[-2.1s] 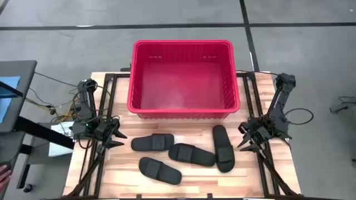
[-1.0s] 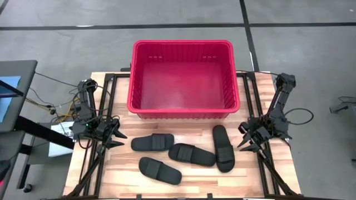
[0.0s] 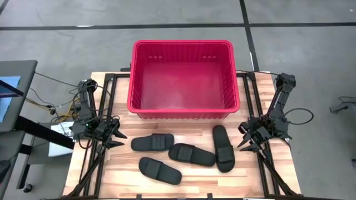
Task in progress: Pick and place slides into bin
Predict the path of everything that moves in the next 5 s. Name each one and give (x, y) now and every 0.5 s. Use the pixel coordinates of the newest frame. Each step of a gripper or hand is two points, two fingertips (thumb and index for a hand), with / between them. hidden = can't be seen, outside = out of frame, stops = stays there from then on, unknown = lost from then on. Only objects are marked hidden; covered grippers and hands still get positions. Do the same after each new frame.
robot's left gripper: (127, 139)/(124, 145) (126, 125)/(124, 131) (126, 112)/(129, 118) (132, 120)/(135, 127) (138, 137)/(138, 142) (132, 139)/(132, 143) (135, 145)/(137, 149) (132, 146)/(135, 149) (132, 144)/(135, 147) stops

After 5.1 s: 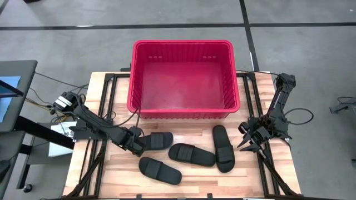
black slide sandal: (151, 142) (151, 141) (152, 141) (153, 141) (152, 141) (147, 141) (145, 143) (154, 143) (159, 131) (157, 109) (154, 87)
robot's left gripper: (130, 143)/(133, 146) (128, 140)/(131, 142) (132, 142)/(135, 144) (132, 143)/(135, 145) (131, 140)/(131, 140) (126, 136)/(126, 136) (127, 136)/(127, 136) (134, 133)/(134, 133) (141, 119)/(141, 119) (142, 93)/(142, 93) (136, 70)/(136, 70)

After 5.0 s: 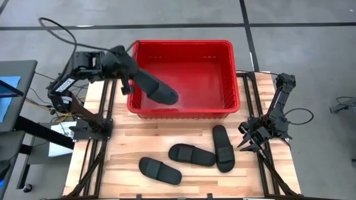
black slide sandal: (154, 87) (158, 75) (157, 72) (153, 76) (145, 86) (149, 89) (150, 89) (152, 88) stops
human hand: outside outside outside (120, 199)/(116, 194) outside (137, 199)/(134, 195) (136, 197)/(135, 185) (137, 196)/(137, 182) (136, 196)/(137, 181) (137, 195)/(139, 179) (136, 195)/(138, 178)
robot's left gripper: (136, 70)/(136, 70) (138, 57)/(138, 57) (146, 53)/(146, 53) (146, 60)/(146, 60) (145, 69)/(145, 69) (150, 72)/(150, 72) (150, 69)/(150, 69) (153, 67)/(153, 67) (151, 69)/(151, 69) (153, 69)/(153, 69) (154, 65)/(153, 68)

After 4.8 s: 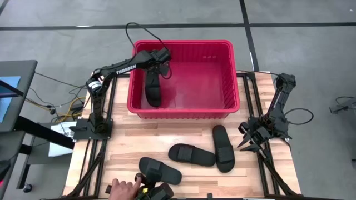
human hand: (137, 194)/(140, 177) (135, 197)/(135, 180) (134, 198)/(131, 182) outside outside outside outside outside outside outside outside
robot's left gripper: (154, 67)/(153, 69) (154, 65)/(153, 68) (149, 56)/(148, 60) (148, 68)/(149, 73) (137, 97)/(137, 101) (132, 112)/(131, 117) (127, 138)/(124, 141) (130, 153)/(126, 156) (132, 158)/(129, 159) (134, 165)/(131, 165) (141, 167)/(138, 166)

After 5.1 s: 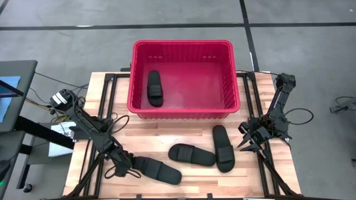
black slide sandal: (160, 171) (160, 171) (160, 171) (160, 170) (160, 170) (161, 169) (160, 168) (158, 164) (156, 161) (165, 159) (176, 132)
robot's left gripper: (141, 167)/(138, 166) (142, 166)/(139, 165) (141, 164)/(138, 163) (141, 165)/(138, 164) (143, 166)/(140, 166) (141, 165)/(141, 165) (142, 165)/(142, 165) (138, 158)/(138, 158) (134, 161)/(134, 161) (141, 162)/(141, 162) (152, 143)/(152, 143)

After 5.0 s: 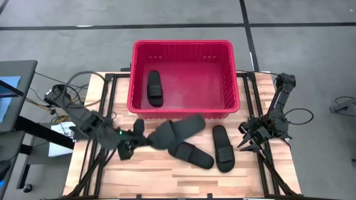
black slide sandal: (176, 132) (173, 83) (171, 66) (170, 69) (169, 73) (170, 78) (169, 82) (168, 84) stops
robot's left gripper: (152, 143)/(152, 143) (161, 102)/(161, 102) (164, 77)/(164, 77) (170, 81)/(170, 81) (168, 86)/(168, 86) (170, 87)/(170, 87) (170, 91)/(170, 91) (169, 93)/(169, 93) (167, 95)/(167, 95) stops

